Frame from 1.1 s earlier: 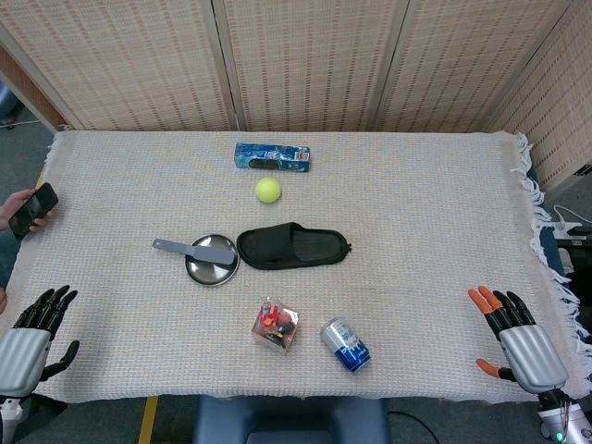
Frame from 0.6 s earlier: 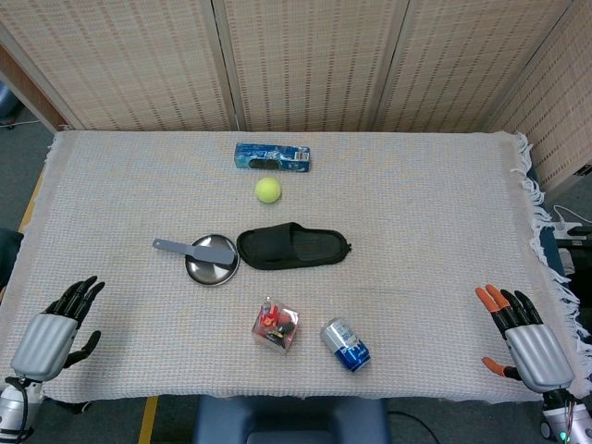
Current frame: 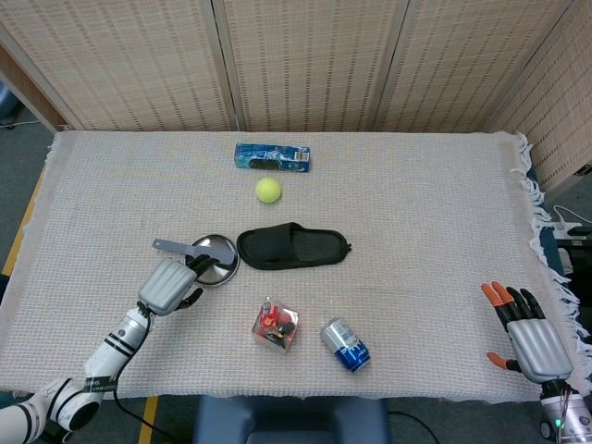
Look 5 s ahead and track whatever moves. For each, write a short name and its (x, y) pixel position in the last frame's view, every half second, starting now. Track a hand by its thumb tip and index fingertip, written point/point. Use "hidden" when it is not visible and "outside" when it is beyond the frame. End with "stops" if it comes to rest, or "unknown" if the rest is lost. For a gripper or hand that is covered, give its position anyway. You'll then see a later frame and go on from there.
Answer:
grey long-handled brush: (196, 252) (196, 252) (196, 252) (195, 252) (195, 251) (194, 240) (208, 232) (224, 234) (243, 241) (242, 242) (235, 241)
left robot hand: (202, 290)/(217, 260) (206, 276)/(221, 245) (204, 269)/(218, 243) (202, 267)/(216, 243) (202, 265)/(216, 241) (204, 253)/(215, 229) (219, 244)/(228, 219) (234, 246)/(243, 220) (252, 252)/(263, 227) (251, 253)/(262, 228) (246, 252)/(256, 227)
right robot hand: (487, 353)/(482, 285) (491, 355)/(487, 286) (493, 355)/(488, 286) (492, 356)/(487, 287) (488, 355)/(483, 286) (436, 295)/(418, 247) (361, 265)/(339, 231) (346, 266)/(327, 241) stops

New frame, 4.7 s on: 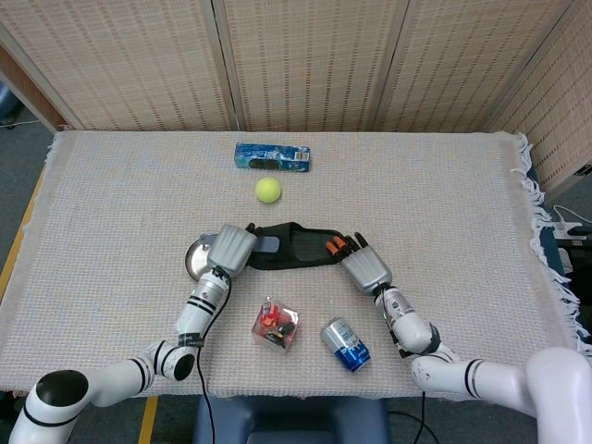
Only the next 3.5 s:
grey long-handled brush: (240, 242) (232, 240) (240, 242) (240, 242) (231, 244) (209, 251) (191, 255) (186, 254)
left robot hand: (250, 253)/(260, 228) (243, 251)/(253, 226) (250, 253)/(260, 228) (251, 255)/(261, 231) (243, 257)/(253, 233) (227, 267)/(233, 241) (213, 271)/(216, 246) (212, 276)/(217, 239)
right robot hand: (346, 267)/(327, 242) (348, 266)/(328, 241) (348, 266)/(328, 241) (349, 266)/(329, 241) (352, 265)/(329, 232) (355, 262)/(332, 228) stops

